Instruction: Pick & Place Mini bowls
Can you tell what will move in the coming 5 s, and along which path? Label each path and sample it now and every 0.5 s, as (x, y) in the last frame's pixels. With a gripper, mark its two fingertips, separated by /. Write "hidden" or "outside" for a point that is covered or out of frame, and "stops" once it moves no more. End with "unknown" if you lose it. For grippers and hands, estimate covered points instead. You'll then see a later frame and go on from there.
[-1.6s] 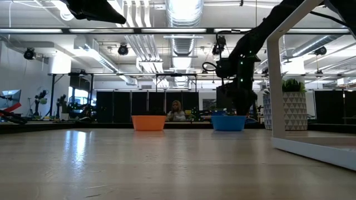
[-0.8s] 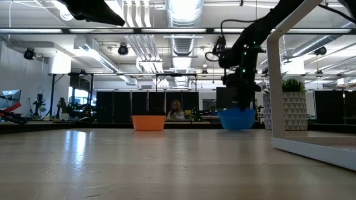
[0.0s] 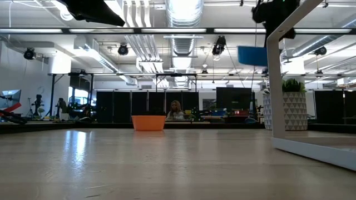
blue mini bowl: (258, 57) (293, 35) (328, 13) hidden hidden hidden hidden hidden hidden hidden hidden
right gripper: (273, 53)/(276, 53) (308, 32)/(312, 32) (342, 11)/(347, 11) outside outside outside outside outside outside outside outside

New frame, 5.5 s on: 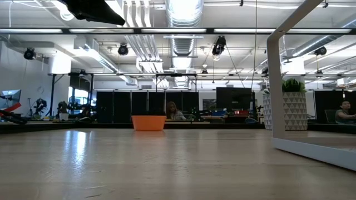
orange mini bowl: (149, 123) (149, 123) (149, 123) (149, 123) (149, 123) (149, 123) (149, 123) (148, 123) (148, 123) (153, 118) (177, 98)
left gripper: (123, 23)/(125, 23) (123, 23)/(125, 23) (126, 27)/(127, 27) (132, 43)/(133, 43) (135, 62)/(136, 63) (145, 89)/(143, 89) (150, 110)/(149, 110) (152, 115)/(151, 114) (153, 120)/(152, 119) (160, 119)/(158, 118) (183, 97)/(182, 97)

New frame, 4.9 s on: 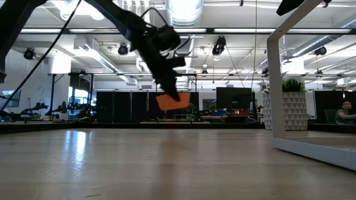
orange mini bowl: (173, 101) (193, 85) (202, 106) (208, 121) stops
left gripper: (179, 101)/(178, 100) (199, 83)/(197, 83) (208, 105)/(206, 104) (213, 117)/(210, 117) (214, 99)/(211, 99) (215, 81)/(212, 82) (188, 34)/(186, 35) (154, 12)/(154, 13) (135, 13)/(136, 13) (131, 15)/(132, 16) (131, 15)/(132, 16)
right gripper: (276, 12)/(279, 15) (276, 12)/(279, 15) (276, 12)/(279, 15) (276, 12)/(279, 15) (276, 12)/(279, 15) (275, 12)/(278, 14) (262, 20)/(265, 22) (244, 34)/(247, 36) (229, 65)/(235, 67) (224, 98)/(233, 99) (224, 114)/(233, 114)

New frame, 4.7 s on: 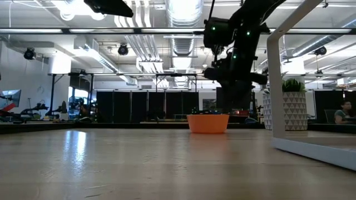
orange mini bowl: (208, 123) (208, 123) (210, 124) (239, 93) (271, 57) (327, 37) hidden hidden hidden hidden hidden
left gripper: (131, 15)/(132, 16) (131, 15)/(132, 16) (131, 15)/(132, 16) (131, 15)/(132, 16) (131, 15)/(132, 16) (131, 15)/(133, 15) (133, 12)/(135, 13) (136, 6)/(137, 7) (136, 6)/(137, 7) (136, 6)/(137, 7) outside
right gripper: (224, 111)/(234, 111) (223, 117)/(233, 117) (226, 122)/(230, 122) (254, 92)/(258, 92) (286, 56)/(290, 56) (333, 34)/(338, 34) outside outside outside outside outside

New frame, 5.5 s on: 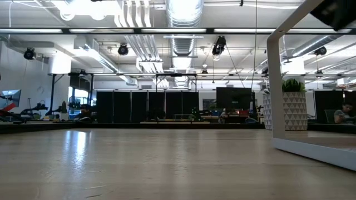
left gripper: outside outside outside outside outside (68, 0)/(70, 0) (73, 10)/(74, 10) (81, 26)/(82, 27) (83, 29)/(85, 31) stops
right gripper: outside outside outside outside outside (326, 11)/(328, 12) (325, 21)/(327, 22) (323, 38)/(325, 39) (322, 38)/(324, 39) (322, 42)/(324, 43) (322, 42)/(324, 43)

